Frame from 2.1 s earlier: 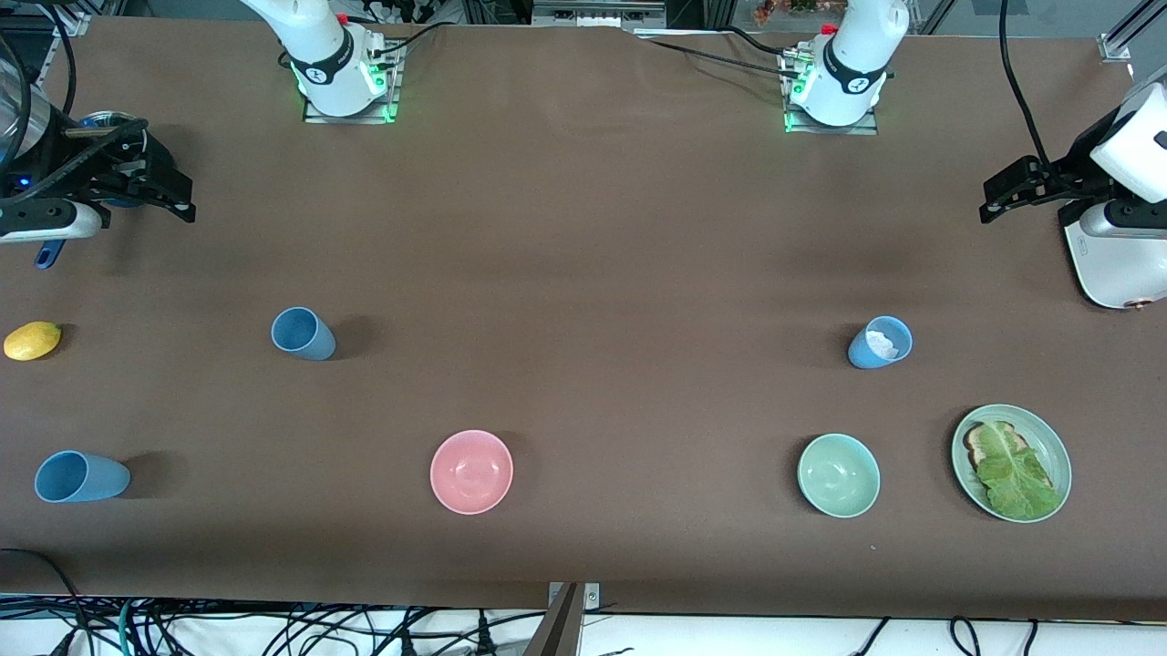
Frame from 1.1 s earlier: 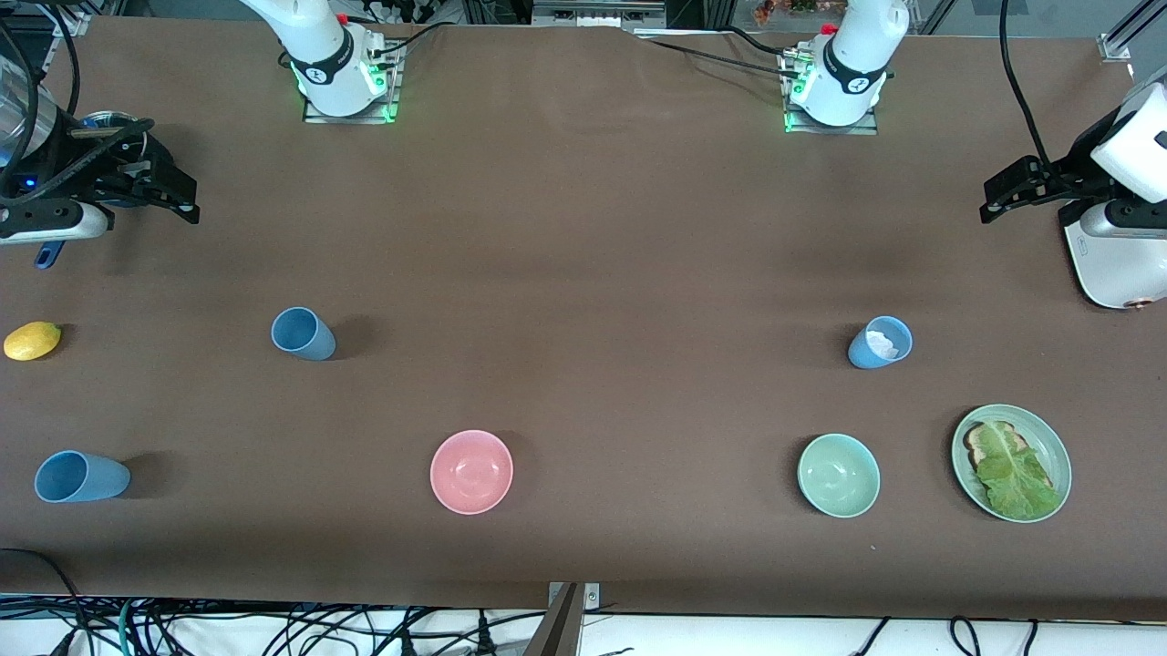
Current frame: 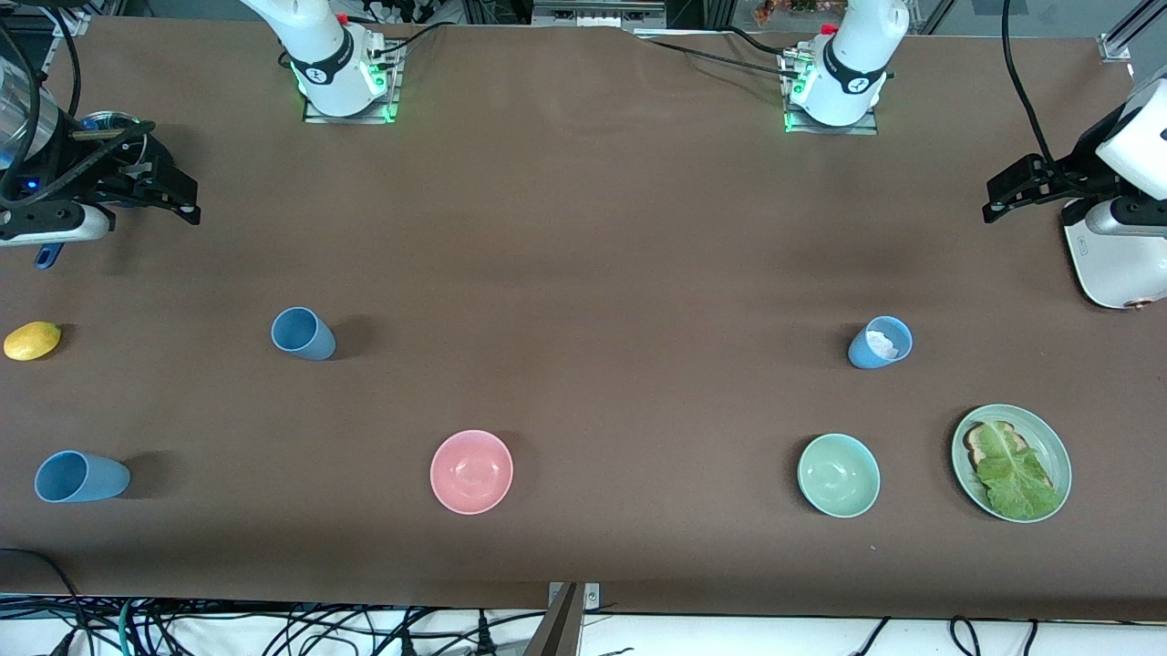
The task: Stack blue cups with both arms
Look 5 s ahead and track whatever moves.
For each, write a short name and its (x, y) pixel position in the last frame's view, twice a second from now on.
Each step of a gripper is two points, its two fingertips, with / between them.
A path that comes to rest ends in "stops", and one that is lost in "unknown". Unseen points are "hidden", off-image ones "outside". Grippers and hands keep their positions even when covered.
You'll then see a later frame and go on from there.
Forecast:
robot's left gripper: (987, 215)/(1061, 218) (981, 222)/(1054, 225) (973, 259)/(1043, 261) (933, 318)/(995, 320) (898, 338)/(956, 338) (859, 356)/(912, 354) (848, 355)/(898, 351) (839, 345)/(888, 341) (837, 339)/(886, 335) (834, 343)/(881, 339) (840, 348)/(861, 346)
robot's right gripper: (116, 224)/(194, 219) (116, 225)/(194, 219) (117, 225)/(195, 219) (117, 225)/(195, 219) (117, 225)/(195, 219) (117, 225)/(195, 219) (122, 226)/(200, 220) (124, 227)/(201, 220) (136, 242)/(211, 235) (146, 261)/(220, 255) (160, 279)/(231, 273)

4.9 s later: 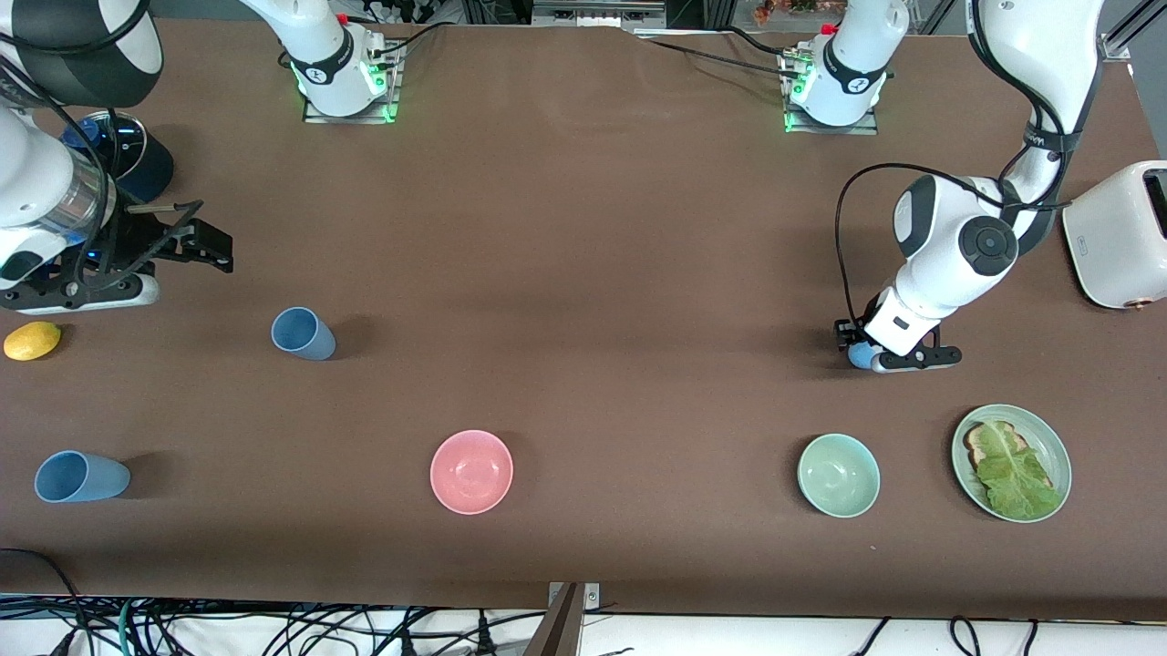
blue cup with white contents: (881, 343) (876, 343) (872, 344) (858, 338) (803, 317) (737, 292) (690, 289) (646, 291) hidden hidden hidden
robot's left gripper: (840, 347)/(863, 345) (846, 349)/(851, 349) (849, 350)/(853, 350) (845, 345)/(848, 345) (788, 323)/(791, 323) (718, 296)/(721, 295) (659, 286)/(662, 285) (627, 296)/(629, 295) (619, 312)/(621, 310) (615, 317)/(617, 315) (616, 321)/(618, 320)
robot's right gripper: (155, 274)/(227, 267) (178, 302)/(246, 296) (190, 312)/(255, 307) (206, 322)/(268, 317) (207, 321)/(266, 315) (226, 319)/(281, 312) (231, 329)/(283, 323) (241, 333)/(283, 328) (253, 333)/(281, 330) (267, 334)/(278, 333) (273, 336)/(275, 336)

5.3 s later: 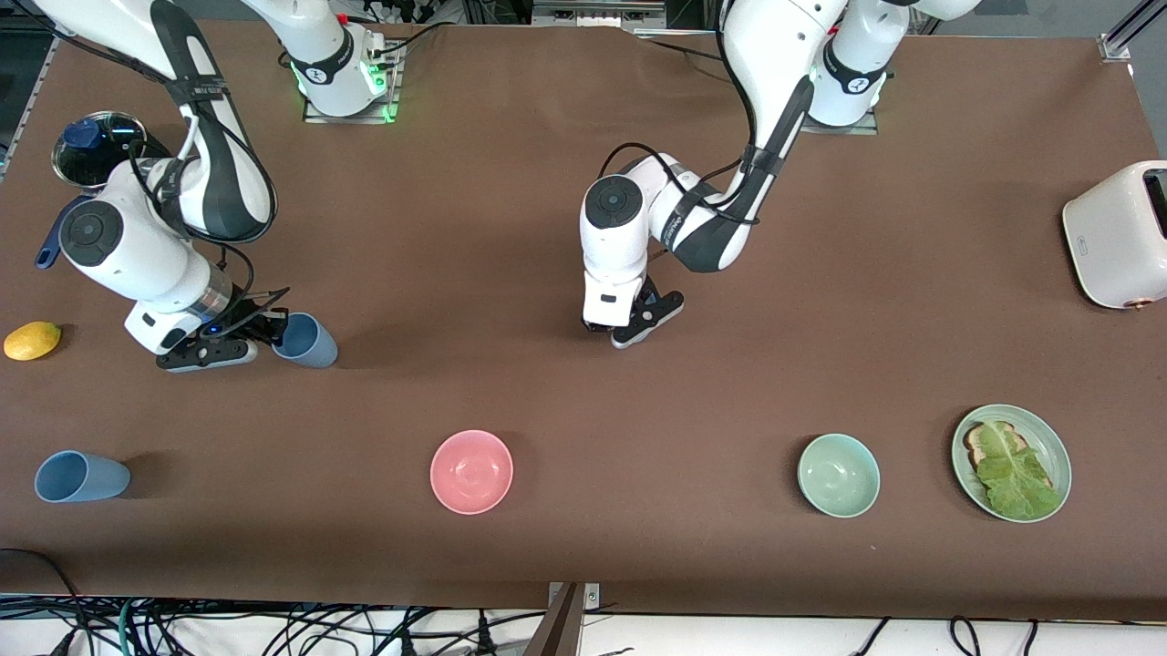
empty blue cup: (304, 339) (332, 340) (403, 322) (490, 293) (582, 278) (621, 286) (627, 294) (632, 302) stops
robot's left gripper: (615, 327)/(617, 325) (600, 336)/(627, 318) (624, 337)/(664, 308) (708, 315)/(757, 288) (860, 302)/(921, 285) (961, 301)/(1027, 295) (988, 295)/(1054, 295) (998, 290)/(1066, 294) (1016, 273)/(1086, 278) (1006, 257)/(1074, 263) (1000, 260)/(1068, 266)
robot's right gripper: (273, 342)/(276, 342) (300, 342)/(302, 342) (372, 325)/(374, 325) (460, 289)/(463, 289) (556, 269)/(559, 269) (611, 274)/(614, 274) (606, 282)/(608, 282) (611, 291)/(613, 291) (611, 297)/(614, 297) (609, 298)/(611, 298) (585, 285)/(624, 293)

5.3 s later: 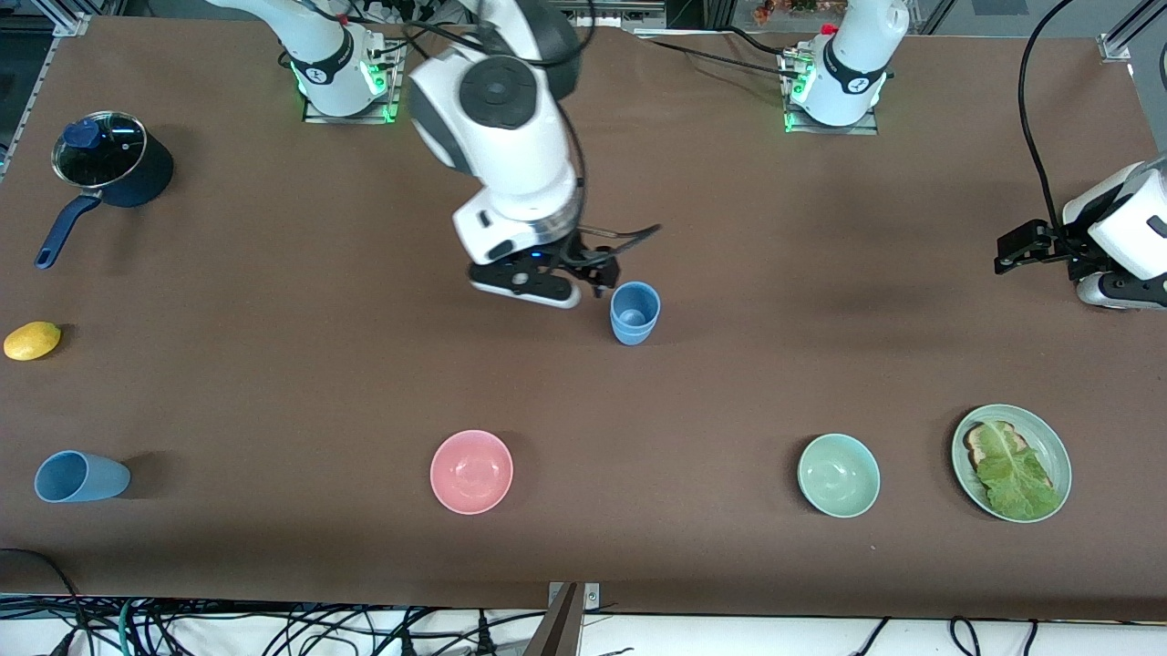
robot's left gripper: (999, 266)/(1068, 272) (1017, 268)/(1090, 274) (1030, 265)/(1106, 271) (1030, 265)/(1106, 271) (1030, 265)/(1106, 271) (1028, 265)/(1107, 271) (1022, 264)/(1101, 271) stops
robot's right gripper: (534, 279)/(593, 292) (352, 257)/(420, 263) (217, 209)/(290, 210) (127, 195)/(203, 189) (127, 194)/(203, 187) (110, 193)/(184, 190) stops

